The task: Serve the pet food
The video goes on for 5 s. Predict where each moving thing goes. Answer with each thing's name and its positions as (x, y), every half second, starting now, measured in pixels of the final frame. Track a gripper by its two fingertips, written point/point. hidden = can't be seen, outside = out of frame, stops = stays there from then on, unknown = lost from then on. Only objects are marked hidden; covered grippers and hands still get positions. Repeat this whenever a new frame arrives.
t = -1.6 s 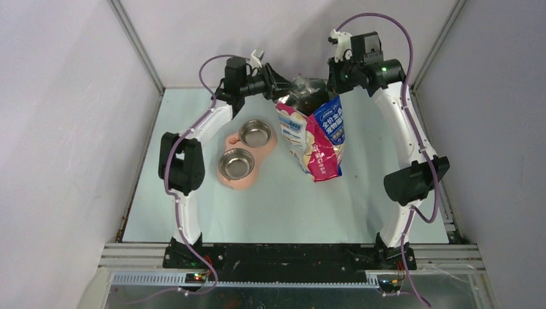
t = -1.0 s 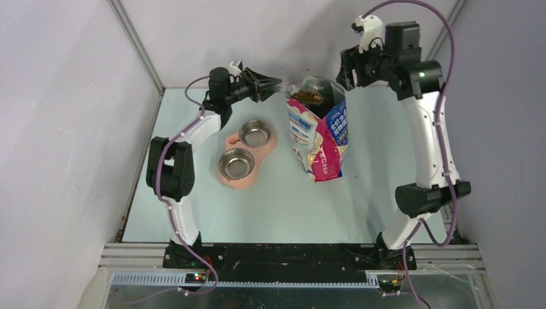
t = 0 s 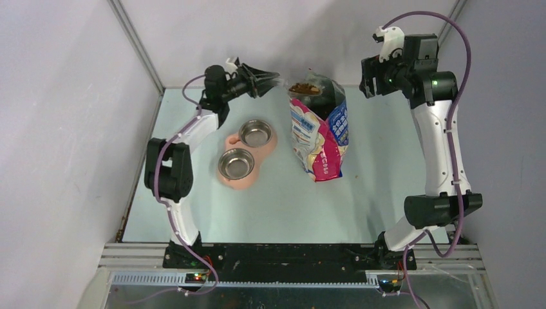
clear plastic scoop: (299, 87) (272, 97) (245, 108) (238, 120) (234, 122) (235, 121) (239, 120) (242, 119) (253, 89) (293, 74) (313, 86)
robot's left gripper: (278, 78)/(277, 74) (250, 84)/(249, 79) (222, 103)/(221, 98) (218, 112)/(218, 108) (216, 115)/(217, 111) (222, 115)/(224, 111) (227, 116)/(230, 114) (236, 111)/(239, 110) (239, 77)/(244, 78) (281, 38)/(285, 41) (310, 86)/(314, 89)
robot's right gripper: (361, 87)/(379, 80) (363, 89)/(381, 84) (363, 86)/(381, 82) (362, 85)/(379, 82) (363, 84)/(381, 80) (363, 84)/(381, 80) (363, 85)/(381, 81) (363, 85)/(381, 81) (362, 86)/(379, 81) (356, 88)/(372, 85) (354, 92)/(370, 89)

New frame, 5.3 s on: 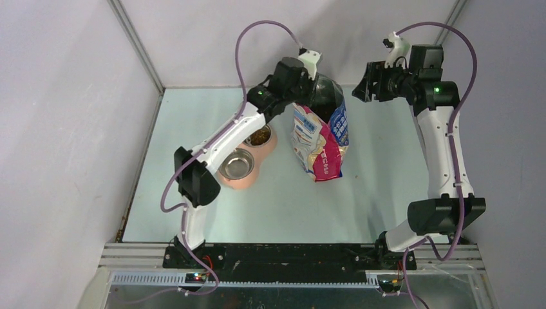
clear plastic scoop: (317, 95) hidden hidden hidden (319, 105) (314, 97) (309, 93) (307, 85) (315, 91) hidden hidden
robot's left gripper: (311, 92)/(315, 94) (314, 99)/(319, 101) (318, 113)/(323, 115) (324, 114)/(328, 115) (322, 105)/(325, 103) (309, 92)/(311, 90) (289, 80)/(290, 77) (288, 71)/(289, 67) (306, 85)/(310, 84) (317, 101)/(321, 104) (316, 118)/(320, 120)
robot's right gripper: (354, 93)/(369, 90) (352, 99)/(367, 98) (352, 101)/(367, 99) (353, 101)/(367, 99) (360, 100)/(376, 99) (365, 104)/(382, 102) (368, 106)/(385, 103) (370, 107)/(387, 104) (369, 110)/(386, 106) (366, 113)/(383, 109) (363, 114)/(378, 110)

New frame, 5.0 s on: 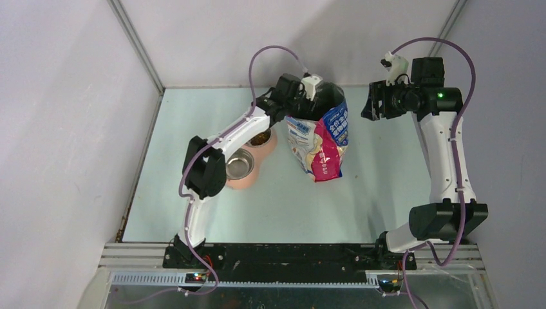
robot's left gripper: (315, 119)/(319, 121) (317, 116)/(320, 115) (308, 99)/(310, 97) (290, 86)/(291, 82) (294, 90)/(294, 86) (289, 87)/(289, 84) (288, 88)/(290, 85) (290, 88)/(293, 86) (286, 89)/(287, 85) stops
robot's right gripper: (363, 114)/(378, 111) (363, 116)/(378, 113) (364, 115)/(379, 112) (368, 118)/(383, 115) (367, 119)/(382, 115) (363, 121)/(379, 116) (363, 124)/(378, 119) (363, 124)/(378, 119) (364, 126)/(379, 121) (367, 129)/(383, 124) (369, 129)/(384, 123)

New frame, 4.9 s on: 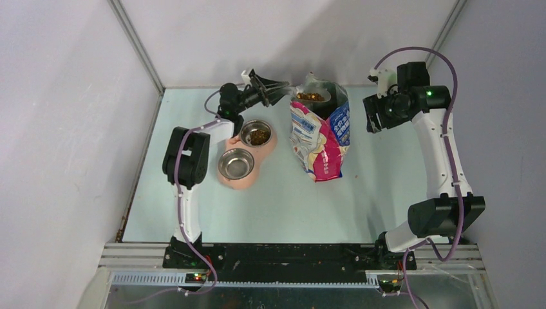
clear plastic scoop: (309, 95) (282, 97) (249, 118) (223, 144) (215, 161) (216, 163) (221, 162) (224, 151) (239, 90) (298, 68) (313, 99)
robot's left gripper: (289, 87)/(288, 83) (265, 81)/(263, 77) (227, 109)/(226, 106) (198, 144)/(197, 140) (197, 159)/(198, 156) (197, 156)/(198, 153) (206, 149)/(210, 147) (217, 135)/(221, 135) (231, 74)/(236, 76) (289, 50)/(293, 53) (311, 87)/(315, 90)
robot's right gripper: (369, 129)/(384, 123) (367, 125)/(382, 119) (362, 123)/(376, 117) (358, 121)/(372, 116) (357, 118)/(371, 114) stops

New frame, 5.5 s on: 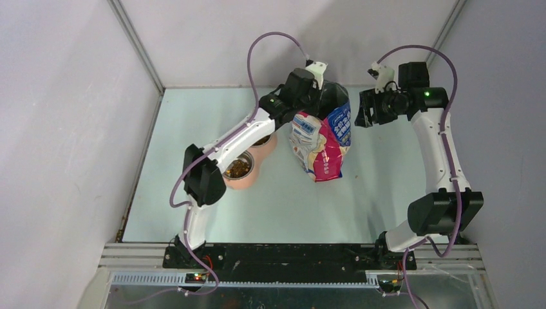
clear plastic scoop: hidden hidden hidden hidden (308, 102) (308, 102) (304, 100) (304, 96) (307, 93) (297, 89) (273, 81)
robot's left gripper: (316, 102)/(321, 104) (318, 119)/(323, 121) (326, 120)/(330, 120) (315, 112)/(318, 111) (310, 99)/(312, 98) (294, 90)/(295, 87) (282, 87)/(283, 83) (289, 90)/(289, 86) (288, 82)/(288, 78) (282, 81)/(282, 77) (253, 70)/(252, 66)
robot's right gripper: (356, 123)/(370, 119) (355, 130)/(369, 126) (359, 131)/(373, 128) (362, 129)/(376, 126) (364, 130)/(379, 126) (367, 130)/(382, 127) (370, 131)/(386, 127) (371, 132)/(387, 127) (369, 134)/(385, 128) stops

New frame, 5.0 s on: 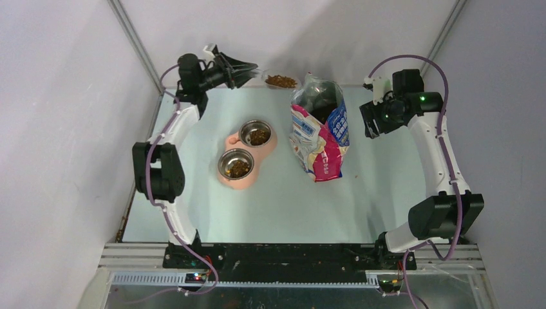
clear plastic scoop: (276, 79) (238, 97) (220, 127) (211, 152) (208, 163) (206, 163) (215, 161) (218, 160) (225, 157) (223, 142) (272, 88)
robot's left gripper: (257, 70)/(256, 66) (218, 89)/(217, 85) (199, 124)/(198, 120) (189, 151)/(189, 147) (188, 162)/(189, 158) (187, 158)/(188, 154) (196, 149)/(198, 146) (204, 150)/(207, 147) (211, 144)/(214, 142) (211, 124)/(215, 124) (252, 55)/(255, 57)
robot's right gripper: (366, 134)/(381, 127) (360, 135)/(374, 128) (355, 133)/(369, 125) (354, 133)/(367, 124) (353, 133)/(366, 124) (354, 133)/(367, 123) (353, 135)/(366, 124) (352, 135)/(365, 124) (352, 135)/(365, 124) (352, 136)/(365, 124) (360, 126)/(376, 116)

